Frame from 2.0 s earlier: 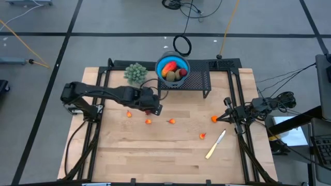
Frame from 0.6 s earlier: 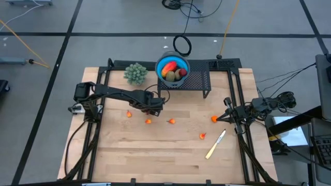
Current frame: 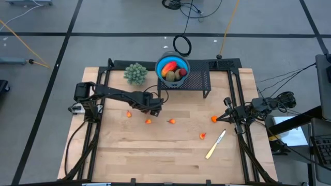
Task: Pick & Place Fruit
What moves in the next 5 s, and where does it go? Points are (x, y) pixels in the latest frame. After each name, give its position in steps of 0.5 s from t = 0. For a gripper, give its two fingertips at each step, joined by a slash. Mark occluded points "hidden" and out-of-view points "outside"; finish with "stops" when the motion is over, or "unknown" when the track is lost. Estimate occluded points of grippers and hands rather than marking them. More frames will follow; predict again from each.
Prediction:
dark red pomegranate: (148, 111) (148, 111) (148, 111) (148, 111) hidden hidden (169, 121) (159, 131) (144, 146) (151, 132) (158, 117)
robot's left gripper: (142, 106)/(151, 110) (143, 107)/(152, 111) (144, 107)/(151, 111) (143, 108)/(149, 111) (145, 106)/(150, 109) (158, 107)/(160, 113) (171, 118)/(170, 125) (161, 127)/(156, 136) (144, 142)/(140, 153) (137, 129)/(132, 141) (139, 117)/(135, 128)

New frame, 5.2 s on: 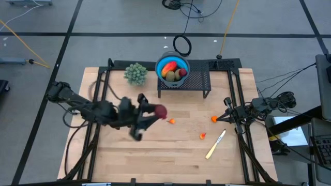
dark red pomegranate: (160, 112) (170, 96) (169, 76) (167, 64) (170, 62) (175, 62) (176, 64) (176, 65) (177, 65) stops
robot's left gripper: (161, 107)/(160, 115) (170, 92)/(172, 96) (168, 71)/(171, 76) (164, 59)/(168, 63) (171, 56)/(174, 61) (176, 58)/(179, 63) (176, 62)/(179, 67) (176, 64)/(179, 69) (175, 62)/(179, 69) (170, 60)/(176, 67) (173, 77)/(178, 85)

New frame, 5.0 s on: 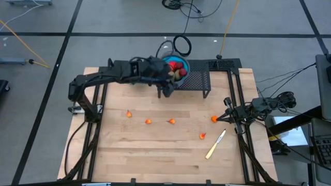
robot's left gripper: (173, 77)/(178, 85) (173, 96)/(176, 100) (176, 107)/(176, 107) (176, 108)/(176, 108) (176, 109)/(176, 109) (176, 112)/(176, 112) (164, 109)/(164, 109) (149, 105)/(149, 105) (140, 101)/(140, 101) (136, 102)/(136, 102) (135, 98)/(135, 98)
robot's right gripper: (217, 120)/(217, 120) (217, 120)/(217, 120) (217, 120)/(217, 120) (219, 118)/(219, 118) (217, 119)/(217, 119) (215, 120)/(215, 120) (210, 119)/(210, 119) (207, 117)/(207, 117) (206, 115)/(206, 115) (206, 119)/(206, 119) (207, 119)/(207, 119)

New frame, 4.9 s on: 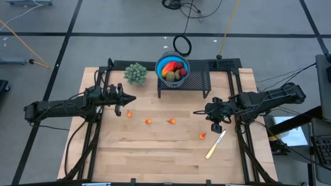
robot's left gripper: (136, 98)/(136, 98) (128, 97)/(128, 97) (124, 97)/(124, 97) stops
robot's right gripper: (207, 119)/(207, 119) (207, 118)/(207, 118) (207, 118)/(207, 118) (211, 119)/(212, 114) (216, 122)/(217, 113) (215, 124)/(216, 115) (214, 122)/(216, 114) (213, 121)/(215, 113) (213, 121)/(215, 114) (213, 120)/(214, 116) (211, 122)/(212, 117)

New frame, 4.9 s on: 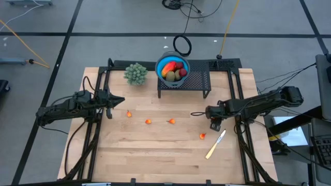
small orange: hidden (202, 120) (200, 109) (202, 108) (203, 108) (197, 99) (185, 91) (178, 73) (176, 69) (177, 71) (177, 73)
robot's right gripper: (212, 121)/(214, 116) (200, 123)/(200, 119) (200, 112)/(198, 106) (209, 109)/(205, 104) (205, 112)/(204, 104) (196, 102)/(196, 95) (183, 94)/(184, 88) (176, 76)/(178, 70) (173, 71)/(176, 66) (174, 72)/(176, 67) (174, 76)/(176, 71)

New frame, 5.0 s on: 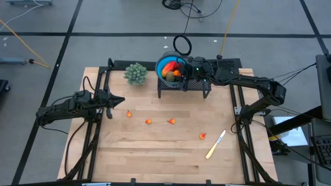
robot's left gripper: (125, 99)/(125, 99) (125, 99)/(125, 99) (125, 99)/(125, 99) (125, 99)/(125, 99) (125, 97)/(125, 98) (124, 96)/(124, 97) (124, 96)/(124, 97) (124, 96)/(124, 97) (131, 96)/(131, 96) (140, 101)/(140, 101) (139, 109)/(139, 109)
robot's right gripper: (174, 76)/(176, 71) (174, 76)/(176, 71) (174, 76)/(176, 70) (175, 72)/(178, 65) (182, 72)/(183, 71) (189, 78)/(189, 78) (199, 86)/(199, 86) (208, 98)/(208, 98) (214, 100)/(214, 100) (219, 100)/(219, 100) (215, 104)/(215, 104)

